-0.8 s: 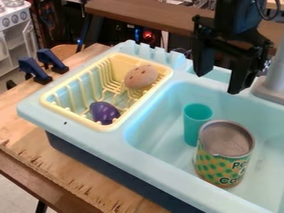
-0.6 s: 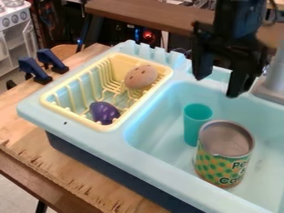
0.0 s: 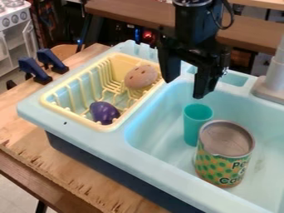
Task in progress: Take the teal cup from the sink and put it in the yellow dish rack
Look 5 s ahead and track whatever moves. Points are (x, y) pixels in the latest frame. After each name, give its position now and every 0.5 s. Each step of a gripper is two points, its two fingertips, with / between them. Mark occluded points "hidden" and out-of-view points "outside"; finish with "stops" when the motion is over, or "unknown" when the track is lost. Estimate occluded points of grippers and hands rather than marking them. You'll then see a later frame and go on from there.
teal cup: (197, 125) (197, 125) (197, 125) (197, 125) (198, 125) (199, 125) (199, 126) (202, 123) (202, 79) (171, 28) (132, 25)
black robot gripper: (172, 80)/(199, 96) (178, 87)/(204, 104) (175, 91)/(200, 109) (172, 95)/(196, 113) (175, 100)/(199, 118) (178, 107)/(197, 122) (181, 114)/(193, 122) (187, 114)/(196, 118) (185, 75)/(196, 75) (155, 27)/(164, 24) (116, 22)/(126, 20)

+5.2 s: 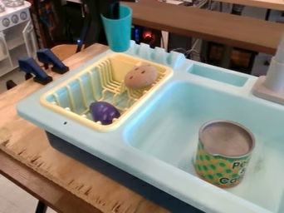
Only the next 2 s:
teal cup: (118, 28) (106, 44) (109, 55) (111, 67) (112, 74)
black robot gripper: (102, 24)/(111, 24) (91, 40)/(101, 41) (94, 51)/(103, 52) (96, 61)/(106, 62) (98, 67)/(107, 68)

